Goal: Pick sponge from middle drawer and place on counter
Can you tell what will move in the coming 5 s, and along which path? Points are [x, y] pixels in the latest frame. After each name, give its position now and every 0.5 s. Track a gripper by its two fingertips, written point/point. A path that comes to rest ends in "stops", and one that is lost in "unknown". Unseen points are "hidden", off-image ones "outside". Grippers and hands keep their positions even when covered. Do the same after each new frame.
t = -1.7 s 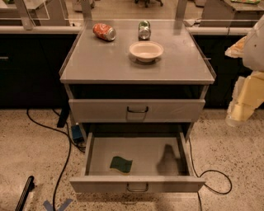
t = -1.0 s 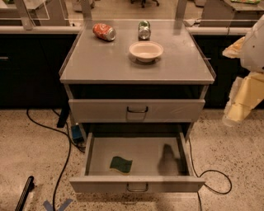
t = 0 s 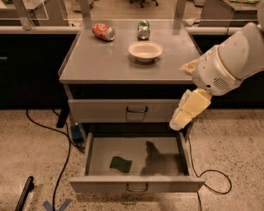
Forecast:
robot gripper with yellow fingers: [174, 128]/[180, 69] [156, 131]/[161, 76] [138, 134]/[142, 83] [128, 137]/[131, 87] [130, 142]/[130, 92] [128, 147]/[126, 100] [126, 149]/[125, 105] [124, 151]/[122, 108] [121, 152]/[119, 111] [119, 155]/[116, 114] [119, 158]/[116, 115]

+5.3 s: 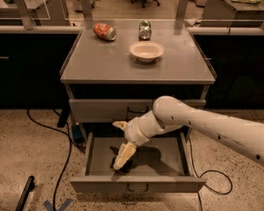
robot gripper with yellow fingers: [116, 168]/[113, 124] [116, 174]/[114, 131] [116, 177]/[115, 135] [117, 176]/[117, 135] [118, 172]/[121, 134] [115, 169]/[117, 132] [113, 169]/[115, 134] [114, 173]/[117, 138] [114, 176]/[118, 142] [114, 175]/[118, 142] [113, 174]/[118, 142]

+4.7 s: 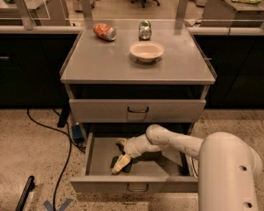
green and yellow sponge: [121, 165] [121, 165] [121, 166] [121, 166] [121, 167] [121, 167] [121, 167] [121, 167] [121, 164] [124, 162] [128, 161]
robot gripper with yellow fingers: [114, 172]/[118, 140] [113, 175]/[117, 143] [113, 177]/[118, 146] [113, 178]/[118, 147] [112, 178]/[117, 149] [110, 175]/[114, 153] [110, 172]/[113, 157] [109, 171]/[111, 158] [110, 169]/[111, 156] [112, 167]/[112, 153] [115, 166]/[115, 151]

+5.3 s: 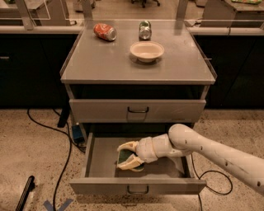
green and yellow sponge: [131, 160] [134, 152] [141, 133] [144, 122] [142, 123] [137, 105] [133, 82] [126, 68] [116, 57] [110, 51] [114, 54]
robot gripper with yellow fingers: [118, 166]/[118, 150] [120, 157]/[121, 140] [126, 140]/[128, 121] [129, 129]/[132, 108] [127, 131]/[130, 110] [122, 113]/[124, 92] [117, 89]/[119, 68] [111, 77]/[112, 55] [101, 67]/[100, 45] [95, 61]/[94, 39] [99, 63]/[98, 42]

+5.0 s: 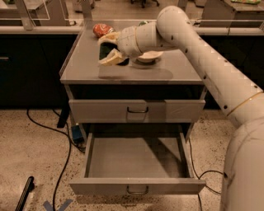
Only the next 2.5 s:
green and yellow sponge: [114, 54] [114, 55] [113, 54] [113, 54] [112, 54] [114, 66]
robot gripper with yellow fingers: [99, 63]/[98, 42] [100, 63]/[99, 43] [99, 63]/[98, 44] [99, 63]/[98, 43] [98, 64]/[97, 42] [105, 77]/[101, 26]

